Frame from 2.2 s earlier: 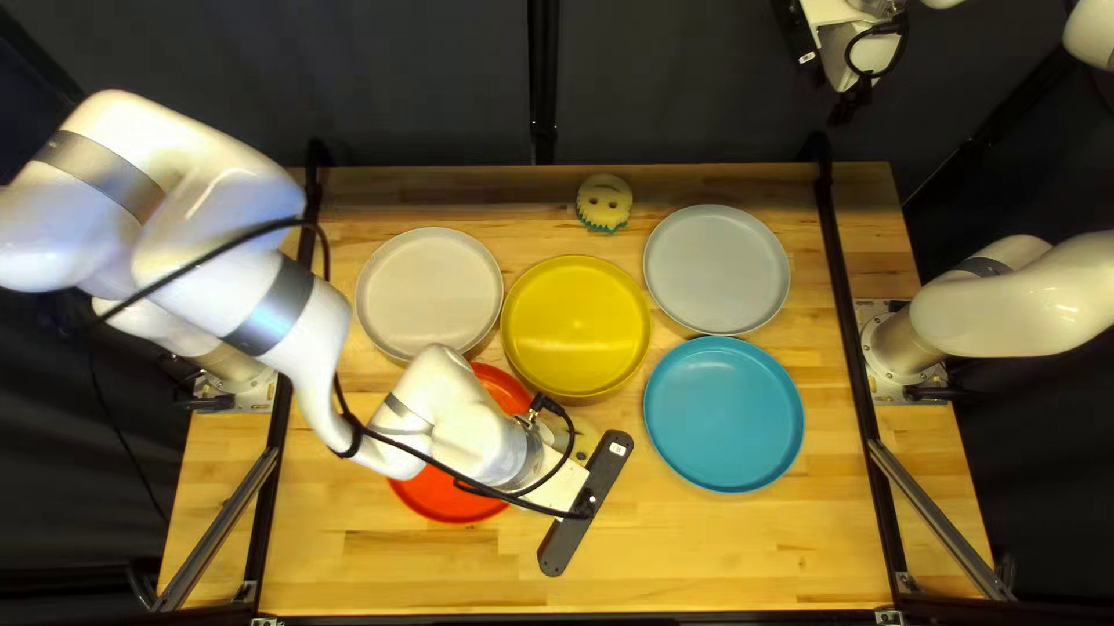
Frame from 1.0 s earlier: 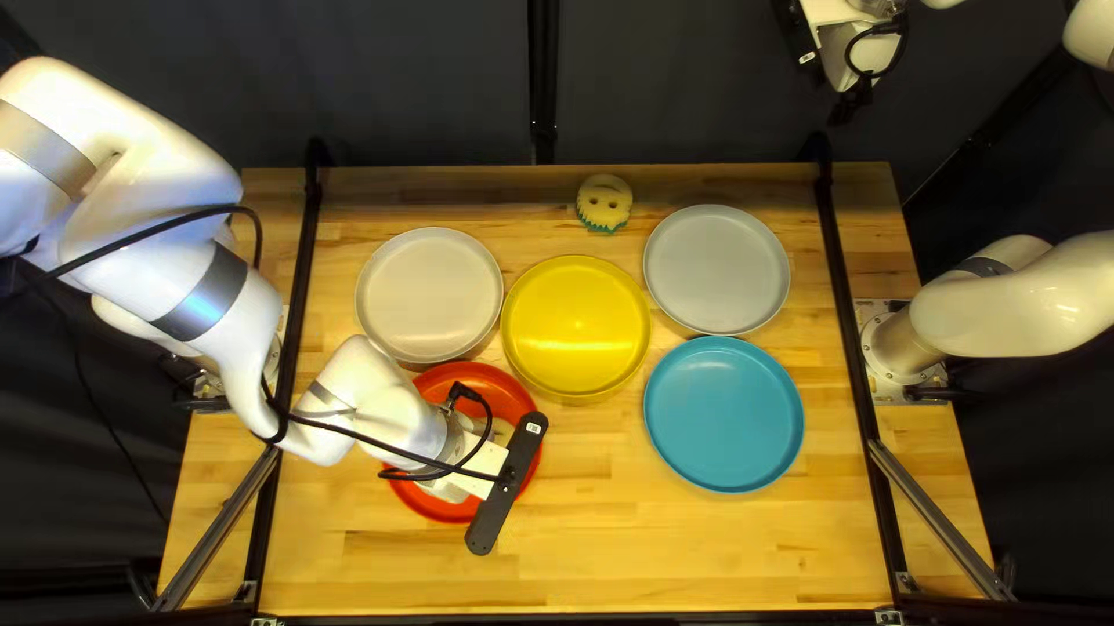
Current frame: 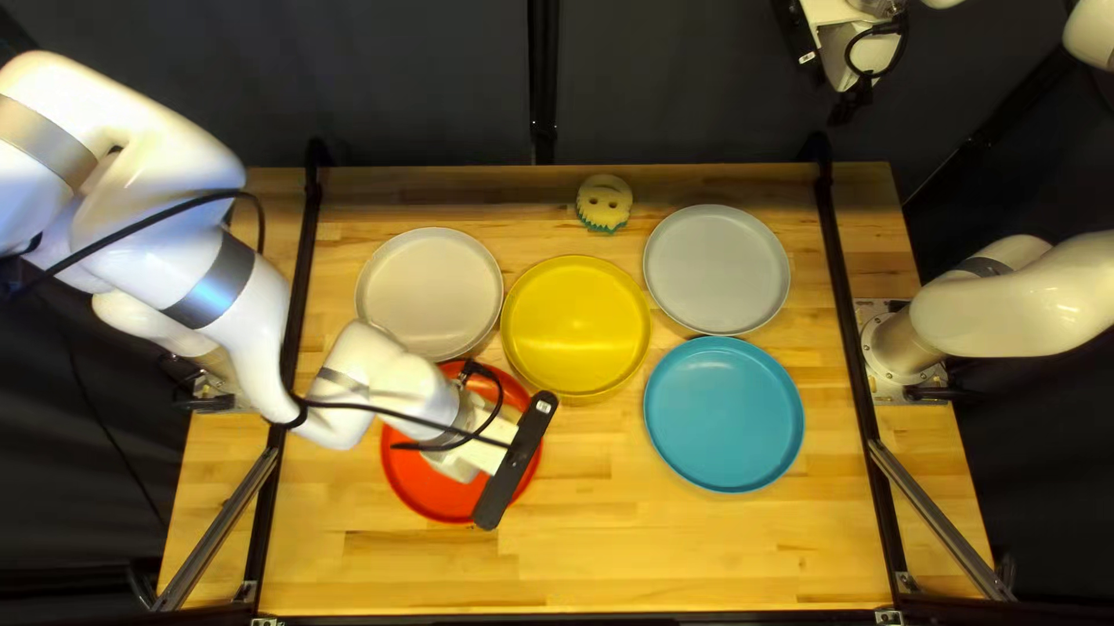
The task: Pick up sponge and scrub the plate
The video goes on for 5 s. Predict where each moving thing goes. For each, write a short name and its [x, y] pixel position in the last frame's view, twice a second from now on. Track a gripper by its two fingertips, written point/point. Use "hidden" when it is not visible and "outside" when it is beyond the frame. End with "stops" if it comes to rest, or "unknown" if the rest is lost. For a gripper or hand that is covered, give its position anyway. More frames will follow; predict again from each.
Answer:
yellow and blue sponge: hidden hidden hidden hidden hidden [478, 410] [468, 436] [457, 451] [443, 438] hidden [437, 462]
robot's left gripper: [489, 453]/[489, 453] [465, 484]/[465, 484] [490, 446]/[490, 446] [472, 479]/[472, 479] [461, 468]/[461, 468] [462, 412]/[462, 412] [454, 453]/[454, 453] [446, 482]/[446, 482] [424, 447]/[424, 447] [439, 481]/[439, 481] [419, 471]/[419, 471]

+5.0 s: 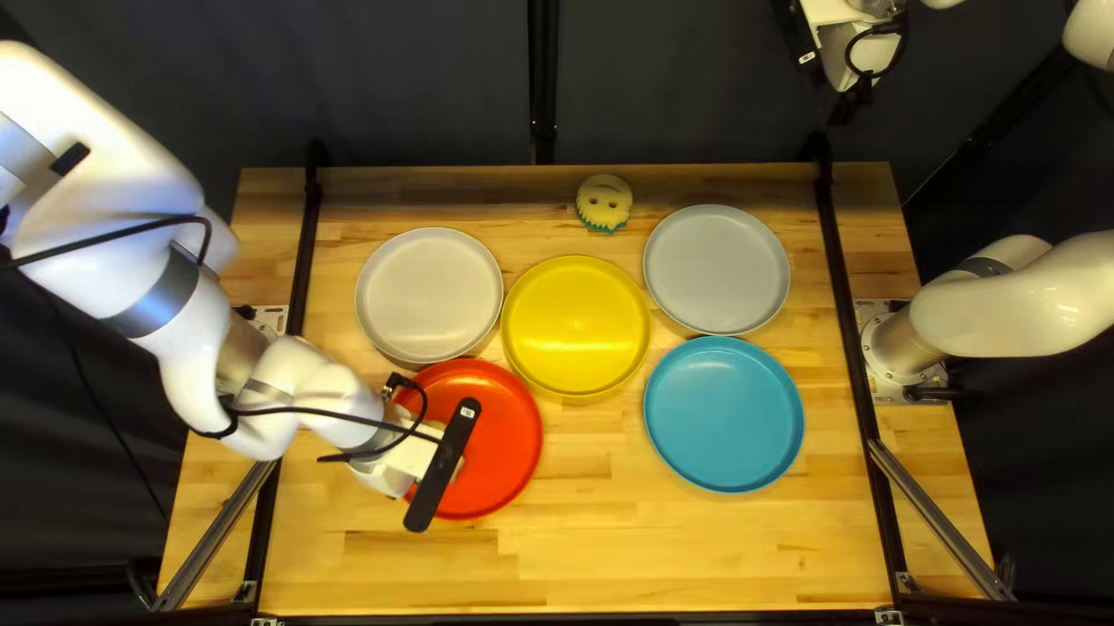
yellow and blue sponge: [437, 463] [439, 453] [447, 435] [454, 418] [459, 423] [464, 428] [470, 419] hidden hidden hidden hidden
robot's left gripper: [421, 475]/[421, 475] [423, 469]/[423, 469] [445, 494]/[445, 494] [436, 426]/[436, 426] [447, 466]/[447, 466] [446, 478]/[446, 478] [452, 426]/[452, 426] [463, 470]/[463, 470] [464, 462]/[464, 462] [484, 441]/[484, 441] [469, 494]/[469, 494]

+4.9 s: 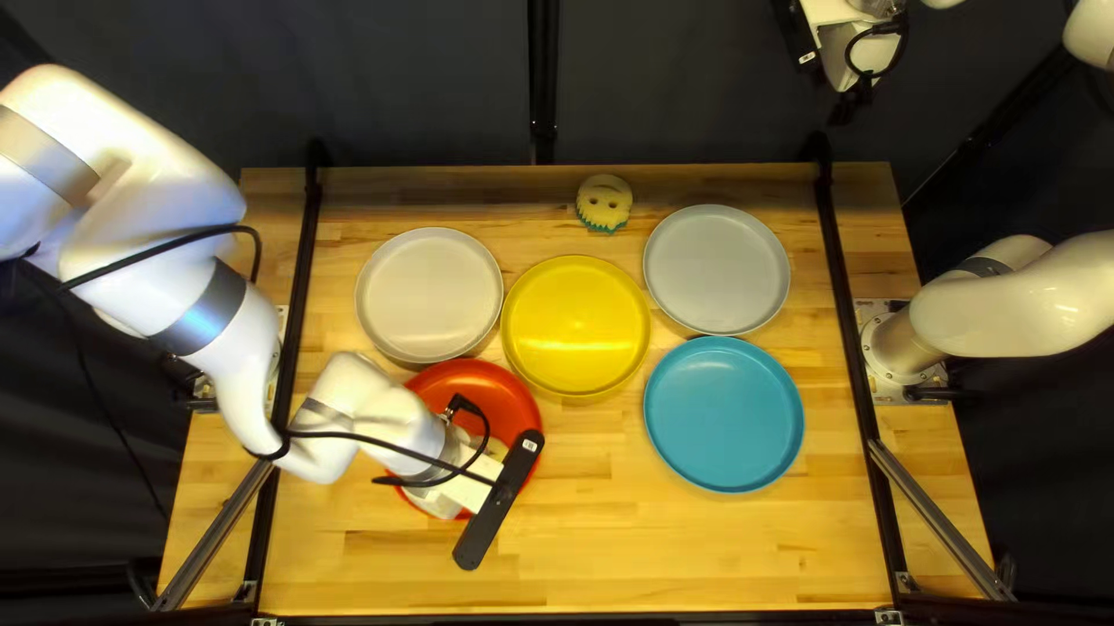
yellow and blue sponge: hidden hidden hidden hidden hidden hidden [456, 353] [450, 331] [449, 325] [452, 321] [456, 317]
robot's left gripper: [471, 489]/[471, 489] [477, 476]/[477, 476] [483, 464]/[483, 464] [450, 496]/[450, 496] [477, 475]/[477, 475] [478, 452]/[478, 452] [446, 376]/[446, 376] [434, 337]/[434, 337] [433, 339]/[433, 339] [435, 325]/[435, 325] [428, 327]/[428, 327]

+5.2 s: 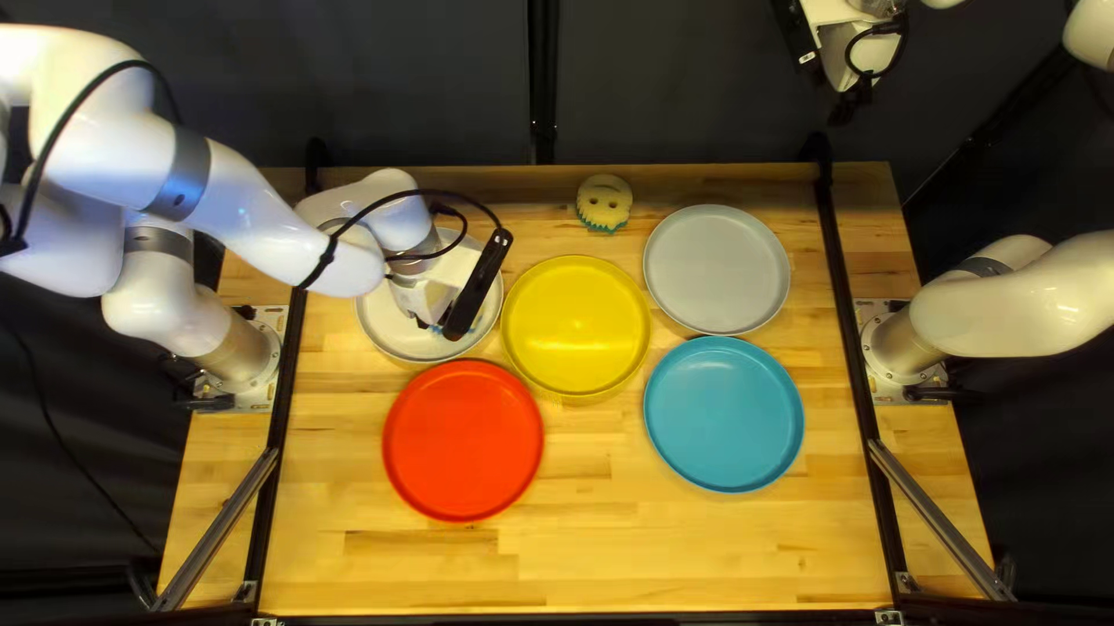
yellow and blue sponge: [458, 315] [447, 314] [436, 313] [432, 312] [431, 311] [430, 310] [428, 305] [427, 299] [428, 285] [437, 274] [415, 273]
robot's left gripper: [444, 320]/[444, 320] [435, 322]/[435, 322] [413, 328]/[413, 328] [451, 310]/[451, 310] [421, 318]/[421, 318] [418, 322]/[418, 322] [450, 300]/[450, 300] [418, 310]/[418, 310] [408, 298]/[408, 298] [438, 281]/[438, 281] [404, 284]/[404, 284]

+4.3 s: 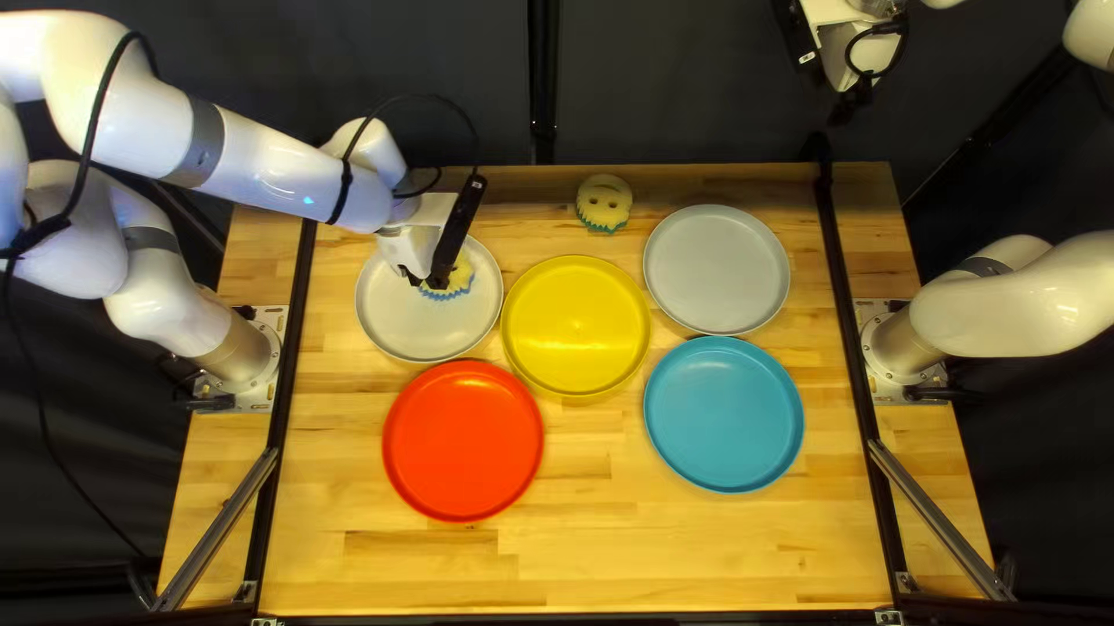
yellow and blue sponge: [446, 275] [423, 274] [415, 273] [428, 273] [411, 288] [419, 287] [435, 285] [441, 289] [442, 294] [440, 301] [436, 309]
robot's left gripper: [438, 284]/[438, 284] [414, 281]/[414, 281] [411, 281]/[411, 281] [438, 275]/[438, 275] [404, 298]/[404, 298] [397, 309]/[397, 309] [438, 287]/[438, 287] [401, 317]/[401, 317] [415, 316]/[415, 316] [458, 300]/[458, 300] [418, 325]/[418, 325]

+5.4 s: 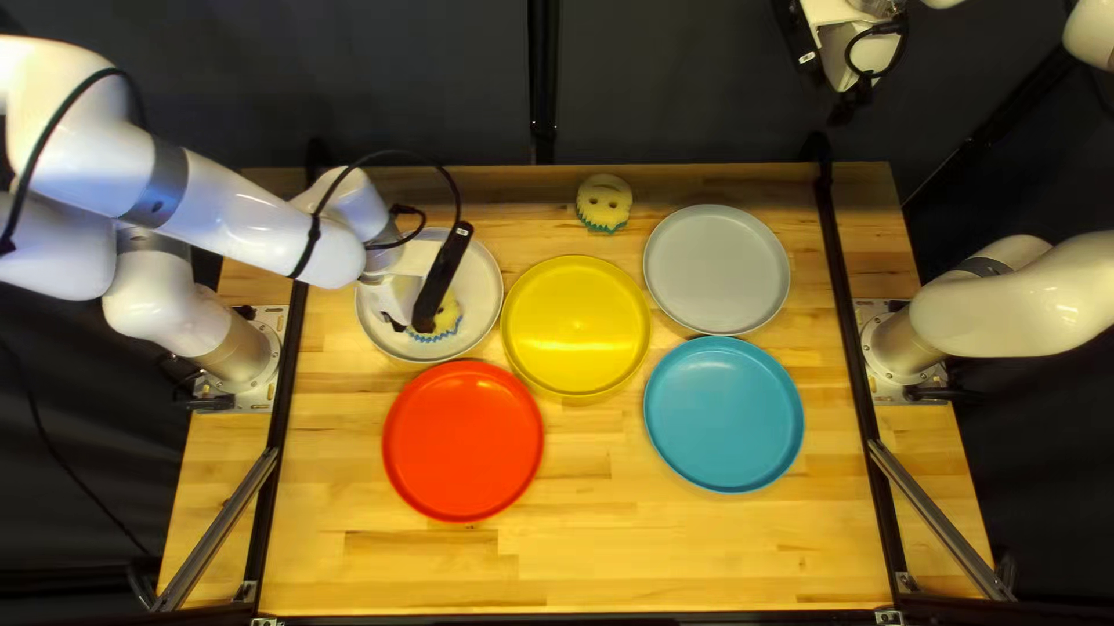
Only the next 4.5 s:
yellow and blue sponge: [433, 315] [431, 308] [428, 302] [425, 296] [454, 286] [430, 288] [418, 285] [417, 292] [416, 298] [442, 281]
robot's left gripper: [424, 327]/[424, 327] [470, 321]/[470, 321] [429, 321]/[429, 321] [416, 306]/[416, 306] [457, 296]/[457, 296] [415, 299]/[415, 299] [420, 286]/[420, 286] [434, 287]/[434, 287] [406, 312]/[406, 312] [436, 284]/[436, 284]

